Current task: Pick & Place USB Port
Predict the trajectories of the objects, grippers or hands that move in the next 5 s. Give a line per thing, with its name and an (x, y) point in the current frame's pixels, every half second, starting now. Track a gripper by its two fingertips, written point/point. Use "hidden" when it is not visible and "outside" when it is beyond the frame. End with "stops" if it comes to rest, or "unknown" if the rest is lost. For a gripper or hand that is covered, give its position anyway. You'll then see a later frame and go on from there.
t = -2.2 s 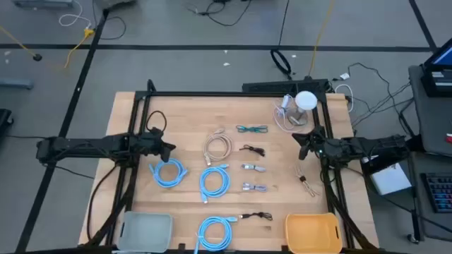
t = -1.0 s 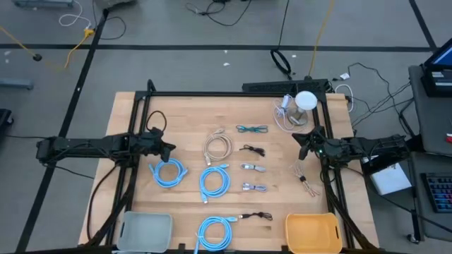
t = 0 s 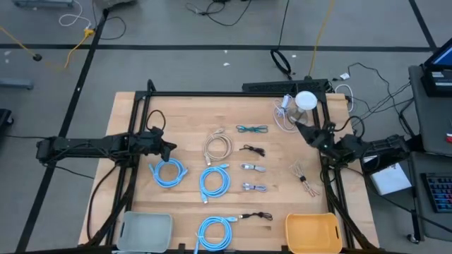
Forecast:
robot's left gripper: (177, 146)/(178, 147) (177, 142)/(178, 142) (133, 94)/(132, 95) (164, 105)/(165, 107) (171, 108)/(172, 109) (167, 133)/(168, 134) (188, 135)/(188, 136) (187, 139)/(190, 148) (199, 135)/(206, 141) (204, 139)/(211, 144) (206, 138)/(213, 142)
robot's right gripper: (294, 123)/(294, 123) (297, 120)/(297, 120) (303, 113)/(303, 113) (300, 116)/(300, 116) (268, 118)/(268, 117) (246, 135)/(247, 131) (248, 130)/(249, 127) (253, 127)/(254, 124) (252, 130)/(253, 127) (252, 134)/(253, 132) (252, 136)/(253, 133)

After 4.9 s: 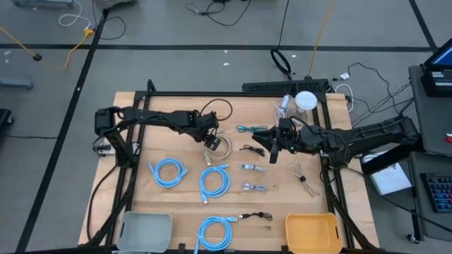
coiled beige cable: (218, 147) (217, 147) (215, 146) (211, 142) (210, 141) (212, 143) (213, 139) (212, 126) (216, 120) (212, 117) (204, 116)
robot's left gripper: (205, 137)/(212, 142) (206, 142)/(211, 145) (207, 142)/(207, 142) (208, 118)/(208, 118) (198, 127)/(203, 130) (200, 133)/(207, 139) (203, 136)/(204, 137) (201, 112)/(203, 112) (208, 114)/(209, 115) (204, 116)/(206, 116) (189, 104)/(190, 105)
robot's right gripper: (252, 136)/(253, 133) (252, 139)/(253, 136) (252, 138)/(253, 135) (252, 136)/(253, 134) (248, 140)/(251, 136) (247, 140)/(250, 136) (247, 139)/(250, 135) (244, 136)/(247, 132) (217, 131)/(221, 128) (214, 129)/(217, 125) (214, 135)/(221, 131)

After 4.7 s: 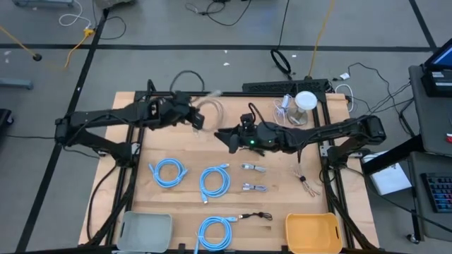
coiled beige cable: (208, 114) (201, 118) (206, 126) (208, 126) (210, 129) (218, 152) (227, 161) (234, 169) (234, 170) (231, 165) (221, 147)
robot's left gripper: (197, 107)/(198, 107) (192, 112)/(193, 112) (196, 119)/(197, 120) (200, 118)/(201, 119) (202, 122)/(203, 123) (187, 131)/(190, 136) (211, 157)/(210, 163) (220, 160)/(218, 164) (222, 161)/(218, 168) (221, 161)/(221, 162) (209, 141)/(209, 142)
robot's right gripper: (214, 133)/(218, 130) (215, 130)/(222, 127) (214, 125)/(221, 122) (213, 130)/(218, 127) (215, 129)/(216, 128) (221, 153)/(221, 153) (235, 163)/(235, 163) (236, 169)/(236, 169) (236, 169)/(236, 169) (232, 163)/(232, 163) (234, 120)/(236, 117)

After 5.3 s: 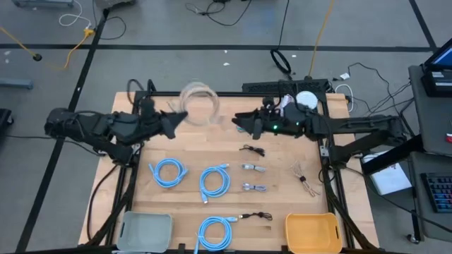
coiled beige cable: (198, 104) (201, 102) (178, 82) (209, 94) (214, 101) (215, 110) (217, 113) (221, 111) (226, 108) (226, 110) (227, 112)
robot's left gripper: (187, 111)/(188, 112) (193, 114)/(194, 114) (170, 92)/(170, 92) (197, 102)/(197, 102) (202, 109)/(202, 109) (203, 119)/(203, 120) (203, 122)/(204, 122) (198, 133)/(199, 134) (200, 137)/(203, 136) (211, 128)/(211, 124) (221, 124)/(221, 123)
robot's right gripper: (232, 118)/(235, 114) (220, 120)/(222, 116) (220, 124)/(223, 119) (223, 117)/(225, 112) (225, 113)/(227, 108) (226, 110)/(227, 106) (226, 111)/(226, 111) (232, 109)/(231, 110) (237, 108)/(238, 109) (235, 108)/(235, 109) (233, 115)/(233, 115)

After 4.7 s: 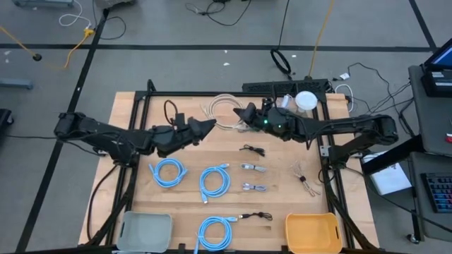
coiled beige cable: (225, 111) (227, 113) (216, 116) (198, 139) (182, 170) (168, 194) (168, 185) (168, 177) (165, 149) (170, 134) (171, 145)
robot's left gripper: (216, 122)/(217, 119) (221, 124)/(221, 123) (207, 130)/(207, 130) (190, 156)/(190, 155) (171, 183)/(172, 183) (165, 192)/(165, 192) (163, 190)/(163, 190) (153, 192)/(153, 193) (148, 139)/(148, 140) (159, 125)/(159, 125) (164, 134)/(164, 135)
robot's right gripper: (233, 111)/(233, 112) (234, 114)/(235, 115) (240, 109)/(240, 109) (243, 119)/(245, 116) (241, 138)/(243, 134) (241, 140)/(243, 136) (241, 132)/(244, 129) (231, 142)/(233, 140) (230, 142)/(233, 140) (231, 146)/(234, 143) (232, 150)/(234, 148)

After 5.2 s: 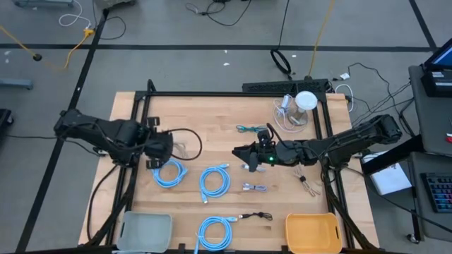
coiled beige cable: (171, 151) (150, 169) (149, 167) (143, 195) (140, 226) (140, 228) (146, 231) (148, 232) (149, 233) stops
robot's left gripper: (162, 143)/(162, 144) (141, 159)/(141, 160) (144, 160)/(144, 161) (135, 184)/(135, 184) (135, 213)/(135, 214) (128, 216)/(127, 217) (138, 221)/(138, 222) (136, 225)/(136, 225) (139, 221)/(139, 223) (138, 218)/(138, 220) (139, 213)/(138, 219)

